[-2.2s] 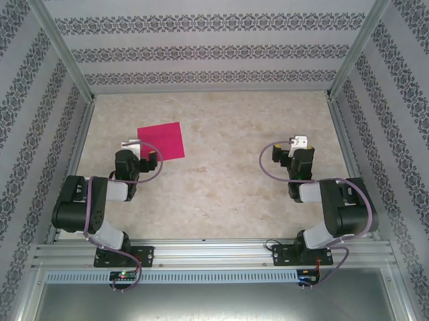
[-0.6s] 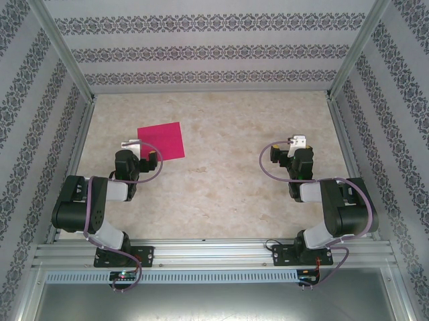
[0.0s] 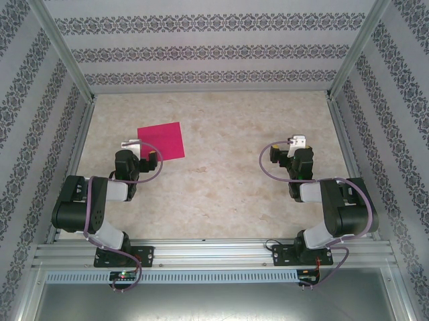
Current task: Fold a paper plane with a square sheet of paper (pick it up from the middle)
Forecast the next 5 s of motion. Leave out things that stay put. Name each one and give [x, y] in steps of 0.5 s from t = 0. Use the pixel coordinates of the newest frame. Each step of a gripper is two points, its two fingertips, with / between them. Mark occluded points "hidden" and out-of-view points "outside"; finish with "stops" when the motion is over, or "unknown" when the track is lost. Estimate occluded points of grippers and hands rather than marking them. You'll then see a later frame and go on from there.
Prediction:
pink square paper sheet: [161, 142] [161, 142] [161, 142] [170, 148] [185, 156] [193, 163] [200, 167] [208, 171] [217, 175] [218, 176] [222, 181]
robot's left gripper: [129, 152]/[152, 152] [120, 137]/[144, 132] [147, 149]/[165, 139] [167, 144]/[184, 134] [197, 162]/[214, 151] [186, 151]/[204, 140] [143, 165]/[163, 154] [144, 168]/[164, 158] [148, 171]/[169, 163] stops
robot's right gripper: [277, 146]/[299, 146] [278, 134]/[302, 136] [260, 139]/[277, 147] [247, 146]/[263, 155] [248, 163]/[264, 172] [228, 175]/[243, 180] [193, 161]/[208, 166] [203, 175]/[217, 178] [218, 175]/[233, 176] [198, 180]/[212, 181] [204, 190]/[218, 188]

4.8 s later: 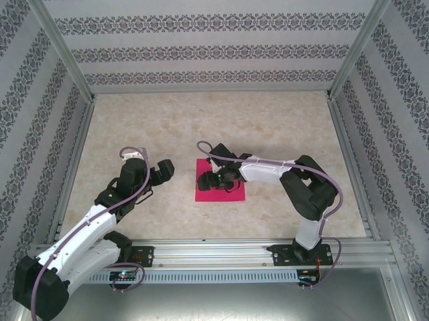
pink square paper sheet: [220, 179] [223, 181] [223, 181] [223, 181] [223, 181] [223, 181] [223, 180] [222, 179] [216, 175] [212, 173] [210, 171]
robot's left gripper: [148, 170]/[169, 164] [152, 173]/[173, 167] [165, 176]/[185, 171] stops
robot's right gripper: [201, 188]/[215, 187] [208, 171]/[229, 170] [212, 177]/[235, 174] [211, 182]/[234, 180] [211, 183]/[233, 181] [212, 183]/[233, 181] [213, 182]/[233, 181] [216, 180]/[228, 180] [211, 171]/[218, 172] [203, 161]/[209, 165] [211, 171]/[220, 175]

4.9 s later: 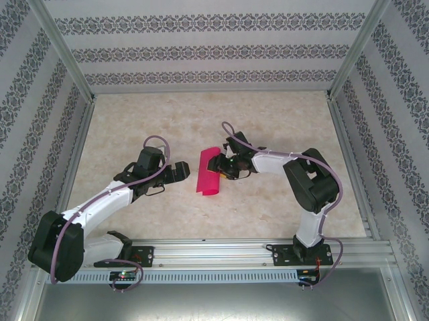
robot's left gripper: [166, 174]/[187, 170] [170, 176]/[190, 172] [175, 177]/[193, 174] [176, 177]/[193, 174] [176, 176]/[193, 173] [183, 175]/[190, 173] [201, 168]/[201, 168] [210, 170]/[210, 170] stops
robot's right gripper: [209, 169]/[218, 174] [216, 169]/[227, 174] [220, 172]/[233, 176] [217, 173]/[232, 176] [218, 174]/[233, 176] [218, 174]/[234, 176] [218, 174]/[234, 176] [218, 174]/[234, 176] [218, 174]/[234, 177] [222, 164]/[237, 168] [216, 169]/[216, 169]

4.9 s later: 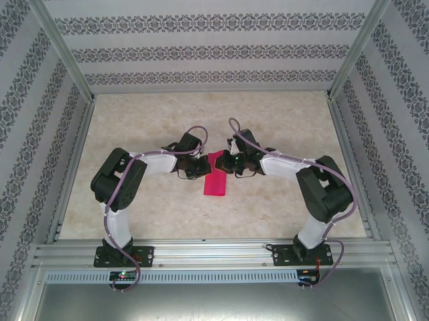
robot's right gripper: [216, 166]/[216, 166] [219, 173]/[219, 173] [223, 177]/[224, 178] [221, 176]/[222, 177] [222, 185]/[224, 185] [221, 190]/[222, 191] [222, 189]/[223, 189] [223, 194]/[224, 195] [221, 162]/[222, 163] [223, 171]/[224, 172] [223, 161]/[224, 162]

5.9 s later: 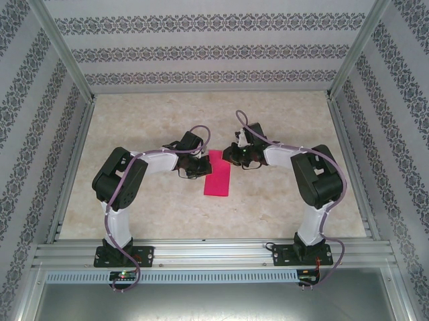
robot's right gripper: [222, 158]/[224, 159] [224, 162]/[225, 163] [225, 158]/[226, 159] [225, 152]/[226, 153] [226, 155]/[227, 156] [228, 152]/[229, 154] [229, 152]/[231, 154] [220, 183]/[222, 184] [221, 190]/[223, 191] [219, 191]/[221, 192] [220, 194]/[223, 195]

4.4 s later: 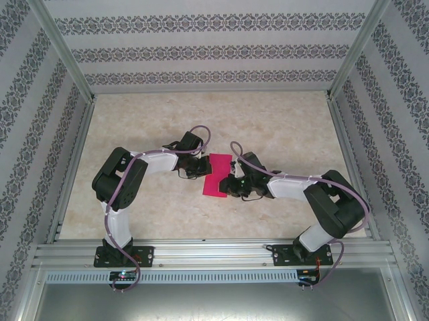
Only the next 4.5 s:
robot's left gripper: [210, 174]/[210, 173] [210, 174]/[210, 174] [200, 171]/[206, 169] [197, 176]/[204, 173] [198, 176]/[205, 173] [199, 178]/[206, 175] [203, 181]/[209, 178] [206, 181]/[212, 178] [208, 180]/[214, 177] [211, 176]/[214, 175]
robot's right gripper: [219, 189]/[221, 190] [220, 194]/[222, 195] [222, 183]/[228, 184] [224, 178]/[232, 181] [220, 176]/[227, 179] stops

